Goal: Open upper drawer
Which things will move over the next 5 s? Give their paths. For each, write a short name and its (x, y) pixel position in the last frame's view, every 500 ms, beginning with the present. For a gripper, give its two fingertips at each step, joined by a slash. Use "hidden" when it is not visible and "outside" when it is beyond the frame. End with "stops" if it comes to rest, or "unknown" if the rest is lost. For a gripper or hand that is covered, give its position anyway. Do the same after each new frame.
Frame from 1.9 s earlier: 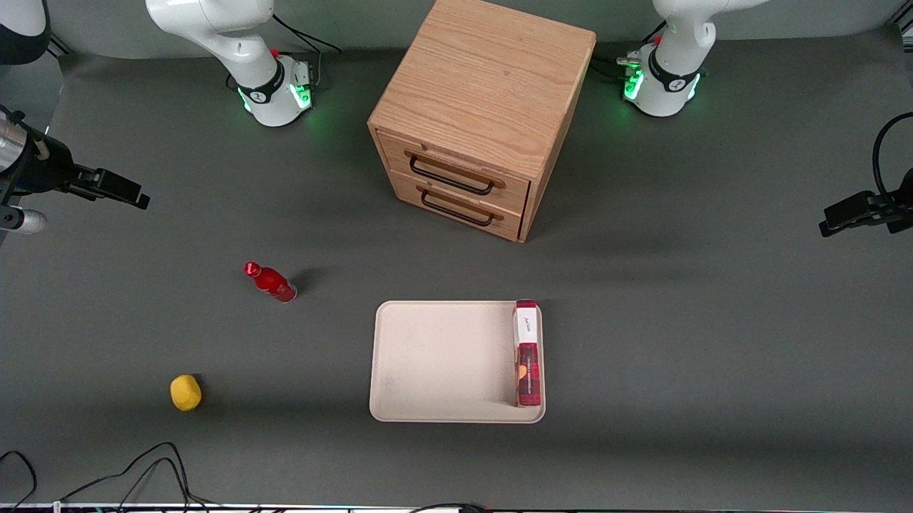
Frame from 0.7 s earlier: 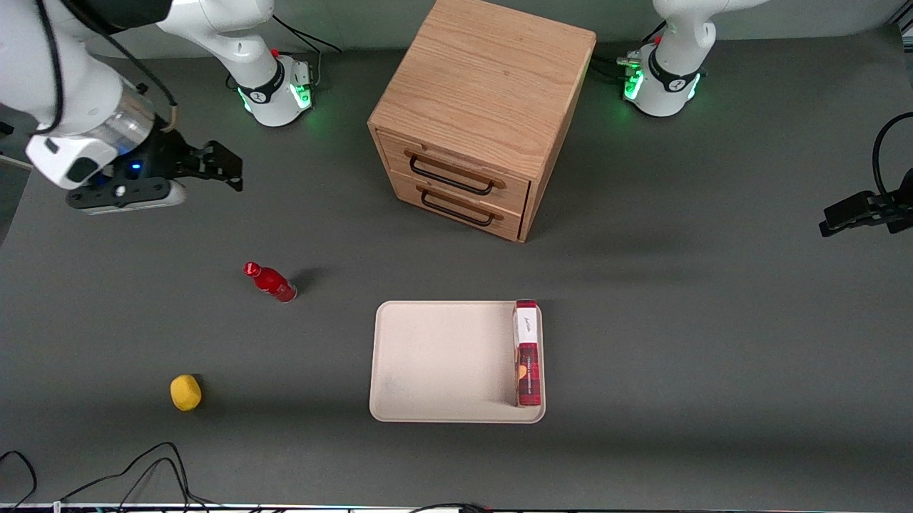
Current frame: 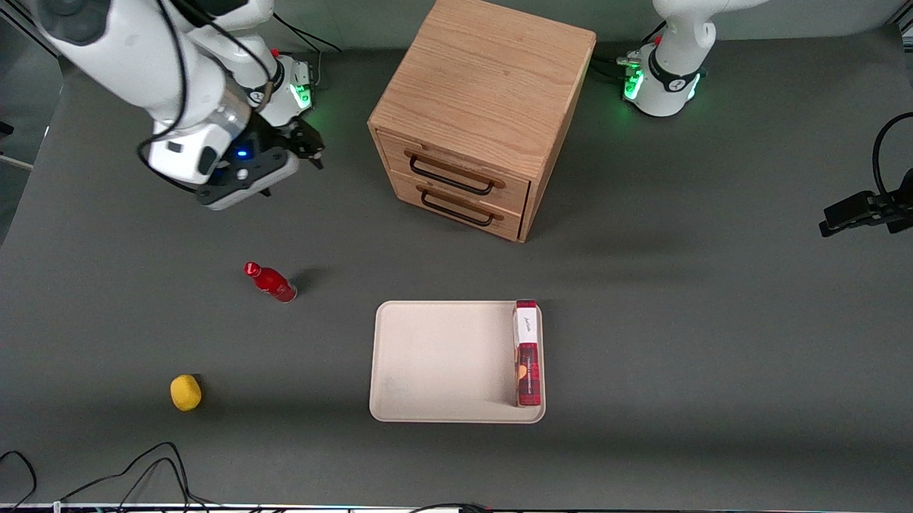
gripper: (267, 190)/(315, 166) (333, 207)/(375, 179) (375, 216)/(412, 183) (403, 212)/(436, 177) (413, 210)/(444, 174) (418, 207)/(447, 171) (424, 207)/(450, 170) (428, 213)/(452, 175) (432, 219)/(454, 181) stops

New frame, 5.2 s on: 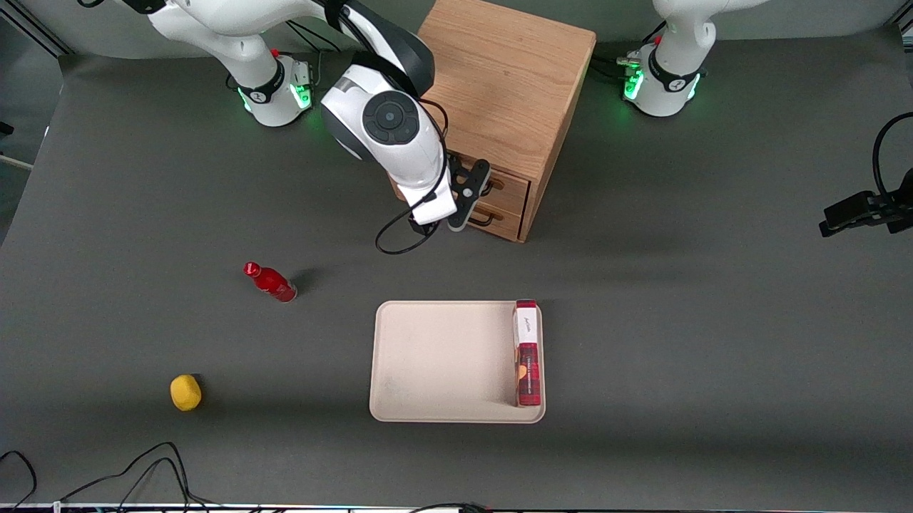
upper wooden drawer with black handle: (474, 124) (471, 131) (467, 140) (462, 152) (457, 164) (452, 176) (448, 183) (444, 192) (439, 204) (433, 215) (430, 223)
gripper: (433, 225)/(452, 186) (427, 233)/(447, 195) (420, 243)/(442, 204) (412, 254)/(436, 215) (404, 265)/(428, 226) (400, 283)/(426, 245) (400, 292)/(424, 253) (393, 303)/(418, 264) (382, 310)/(409, 271) (375, 324)/(404, 285) (367, 334)/(396, 295)

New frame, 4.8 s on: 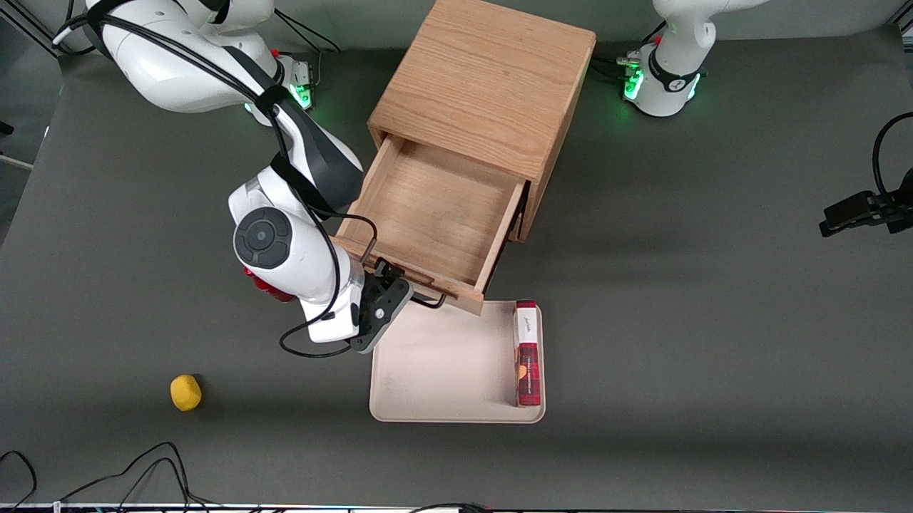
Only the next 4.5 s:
gripper: (370, 330)/(399, 291) (366, 336)/(396, 297) (363, 340)/(393, 302) (354, 339)/(387, 299) (306, 297)/(348, 261) (219, 226)/(272, 201) (119, 158)/(175, 148) (64, 163)/(115, 163) (48, 159)/(100, 162) (95, 158)/(147, 160)

